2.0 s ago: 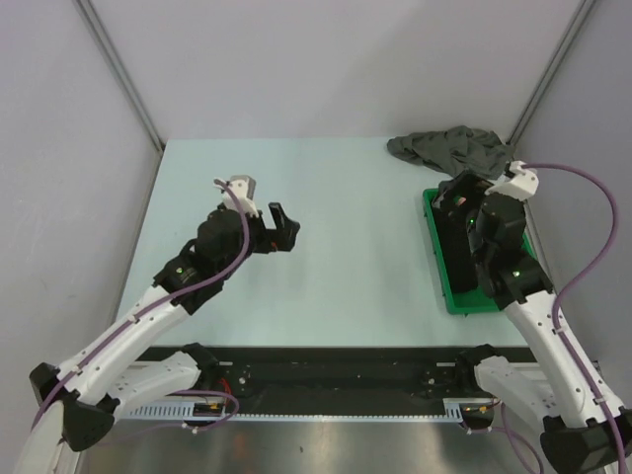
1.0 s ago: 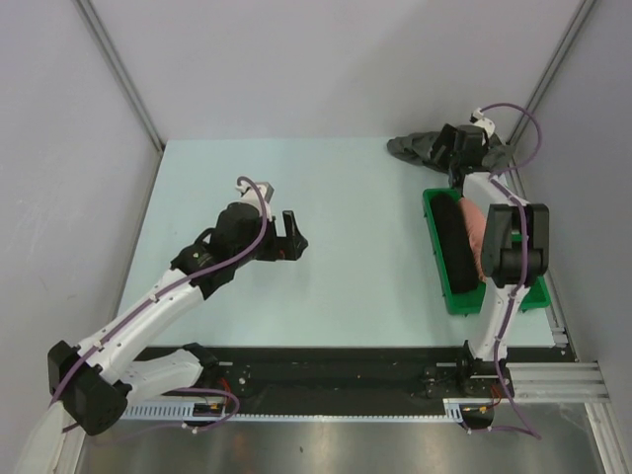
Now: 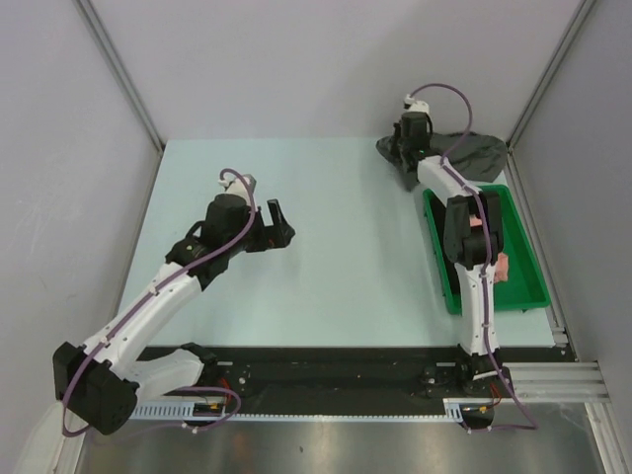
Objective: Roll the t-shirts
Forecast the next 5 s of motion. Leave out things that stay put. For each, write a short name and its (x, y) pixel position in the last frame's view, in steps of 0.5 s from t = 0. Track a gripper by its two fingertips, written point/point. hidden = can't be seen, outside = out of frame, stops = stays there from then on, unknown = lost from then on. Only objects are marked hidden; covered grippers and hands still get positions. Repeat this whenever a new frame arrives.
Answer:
dark grey t-shirt: (444, 158) (374, 193) (354, 203) (354, 203) (354, 203) (352, 206) (350, 210) (349, 220) (336, 224) (323, 227) (320, 228)
robot's left gripper: (261, 235)/(292, 231) (247, 245)/(276, 237) (279, 273)/(303, 269) (294, 260)/(312, 257) (293, 261)/(295, 261) (289, 266)/(289, 266) (295, 272)/(295, 272) (295, 284)/(295, 284) (239, 237)/(239, 237) (246, 266)/(257, 260) (249, 268)/(271, 258)
robot's right gripper: (396, 146)/(396, 146) (315, 193)/(319, 192) (365, 189)/(384, 189) (359, 224)/(375, 223) (316, 256)/(331, 253) (315, 265)/(320, 264) (346, 251)/(346, 251) (359, 297)/(359, 297) (307, 276)/(324, 270) (381, 229)/(402, 231) (386, 225)/(406, 228)

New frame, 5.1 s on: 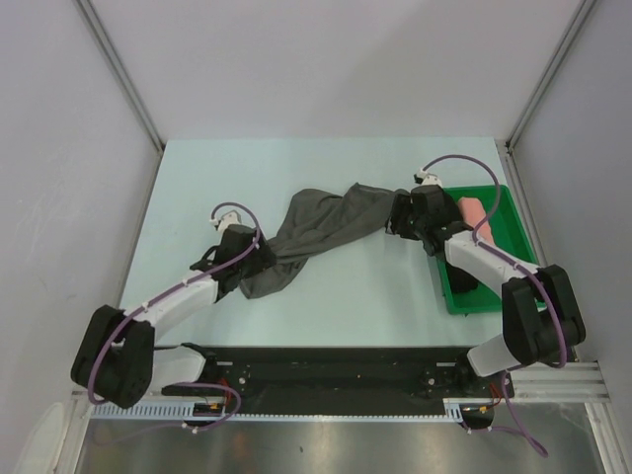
dark grey t-shirt: (320, 228) (314, 227) (301, 234) (298, 237) (298, 230) (297, 219) (296, 208) (296, 195) (302, 195) (301, 219) (302, 222)
robot's left gripper: (252, 266)/(273, 256) (256, 251)/(256, 251) (215, 238)/(215, 238) (218, 242)/(218, 242) (220, 243)/(220, 243) (220, 244)/(220, 244) (211, 202)/(211, 202) (184, 132)/(184, 132) (210, 119)/(210, 119) (238, 173)/(261, 166) (249, 258)/(262, 253)
robot's right gripper: (387, 224)/(407, 227) (397, 218)/(416, 223) (379, 219)/(397, 222) (366, 228)/(386, 229) (360, 233)/(374, 233) (361, 241)/(368, 241) (413, 183)/(413, 183) (459, 146)/(459, 146) (448, 138)/(448, 138) (390, 182)/(390, 182) (394, 183)/(394, 183)

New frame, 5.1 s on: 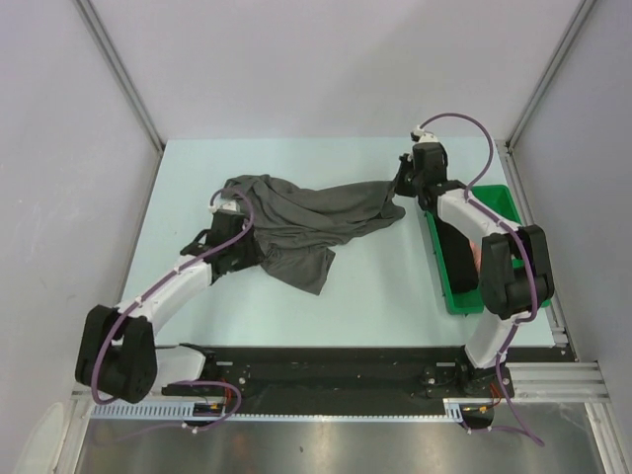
dark grey t-shirt: (302, 222) (304, 220) (306, 218) (309, 218) (312, 217) (310, 218) (307, 218) (303, 219) (301, 218) (293, 224) (289, 228)
robot's left gripper: (249, 260)/(263, 255) (258, 258)/(264, 256) (230, 242)/(230, 242) (199, 229)/(199, 229) (201, 221)/(219, 212) (254, 268)/(274, 264) (247, 277)/(266, 270) (250, 288)/(263, 280) (237, 271)/(237, 271) (192, 261)/(192, 261) (197, 263)/(197, 263)
robot's right gripper: (394, 184)/(394, 184) (394, 185)/(394, 185) (409, 175)/(409, 175) (413, 165)/(413, 165) (404, 151)/(404, 151) (399, 171)/(407, 172) (401, 177)/(411, 178) (395, 188)/(404, 189) (394, 203)/(403, 204) (395, 244)/(404, 245) (376, 243)/(389, 246)

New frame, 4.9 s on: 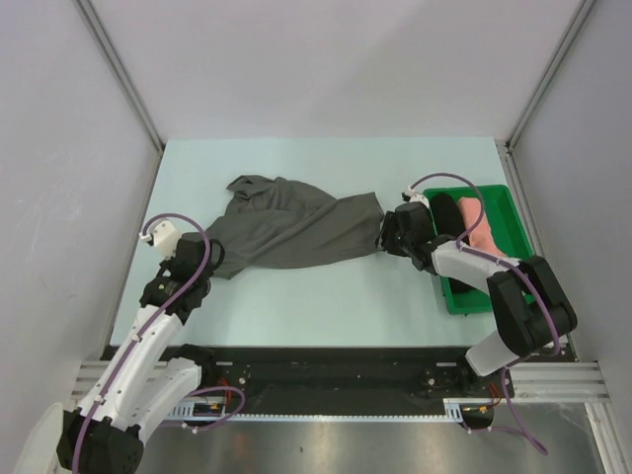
robot's left gripper: (196, 263)/(196, 263) (197, 263)/(197, 263) (202, 261)/(202, 261) (205, 263)/(205, 263) (207, 262)/(207, 262) (208, 262)/(208, 262) (204, 264)/(204, 264) (202, 273)/(202, 273) (207, 278)/(207, 278) stops
robot's right gripper: (377, 242)/(391, 244) (381, 249)/(381, 249) (392, 263)/(400, 264) (389, 260)/(398, 261) (387, 250)/(397, 252) (386, 250)/(386, 250) (392, 241)/(392, 241) (397, 258)/(397, 258) (399, 266)/(412, 269) (394, 277)/(407, 282) (385, 269)/(394, 272)

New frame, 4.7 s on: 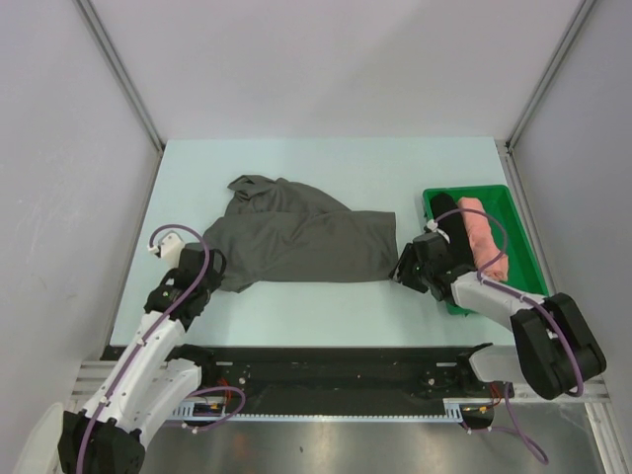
dark grey t-shirt: (294, 239) (296, 234) (292, 218) (288, 217) (290, 175) (289, 122) (282, 200) (284, 213) (286, 218) (287, 217) (288, 211)
robot's left gripper: (210, 275)/(210, 275) (210, 273)/(210, 273) (169, 202)/(169, 202) (101, 156)/(101, 156) (181, 64)/(181, 64) (149, 85)/(149, 85) (199, 269)/(199, 269) (192, 275)/(192, 275) (196, 285)/(196, 285) (206, 277)/(206, 277) (210, 240)/(210, 240)
robot's right gripper: (391, 275)/(403, 281) (390, 271)/(390, 271) (421, 190)/(421, 190) (453, 151)/(453, 151) (414, 105)/(414, 105) (423, 90)/(423, 90) (376, 246)/(376, 246) (388, 263)/(388, 263) (393, 264)/(393, 264) (388, 256)/(388, 256) (390, 232)/(390, 233)

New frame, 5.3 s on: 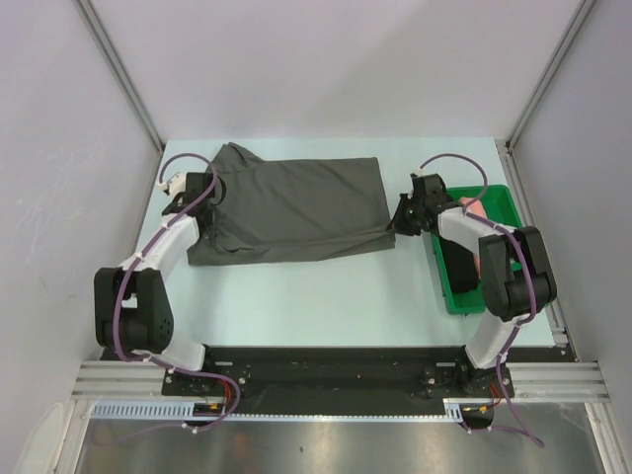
robot's left gripper: (212, 226)/(212, 226) (215, 215)/(215, 215) (216, 215)/(216, 215) (217, 212)/(217, 212) stops
robot's right gripper: (389, 229)/(389, 229) (391, 228)/(391, 229) (385, 223)/(397, 226) (386, 222)/(389, 223) (380, 229)/(381, 230) (384, 216)/(387, 217) (391, 202)/(398, 204) (390, 220)/(396, 222) (386, 223)/(392, 225) (387, 223)/(388, 224) (397, 214)/(397, 214)

